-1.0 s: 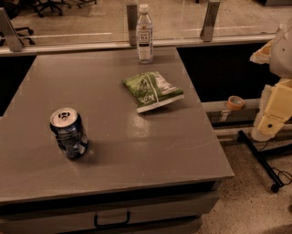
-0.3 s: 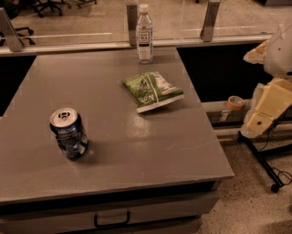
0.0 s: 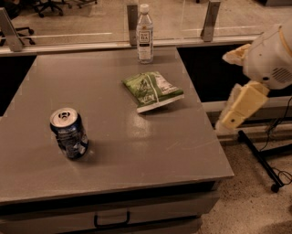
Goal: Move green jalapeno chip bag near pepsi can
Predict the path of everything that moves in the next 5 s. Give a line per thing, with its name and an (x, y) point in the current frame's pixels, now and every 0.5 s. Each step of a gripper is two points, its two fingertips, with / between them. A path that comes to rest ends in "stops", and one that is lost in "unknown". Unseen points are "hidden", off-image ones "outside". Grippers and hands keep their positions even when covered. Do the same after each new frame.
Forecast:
green jalapeno chip bag: (152, 91) (152, 91) (152, 91) (152, 91) (152, 91) (147, 94) (148, 97) (141, 111) (134, 124) (131, 137) (129, 150)
robot gripper: (224, 57)/(221, 129) (198, 51)/(187, 116) (182, 44)/(165, 101) (173, 55)/(157, 108) (162, 70)/(149, 112) (152, 84)/(146, 105) (149, 91)/(146, 99) (146, 102)/(144, 112) (143, 113)/(142, 125) (131, 105)/(141, 140) (119, 98)/(140, 155)

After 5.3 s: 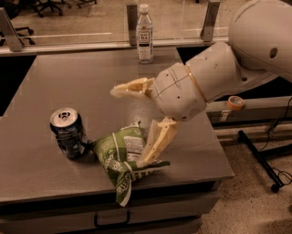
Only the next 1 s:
robot gripper: (111, 92)/(140, 165) (133, 72)/(156, 156) (172, 63)/(177, 133)

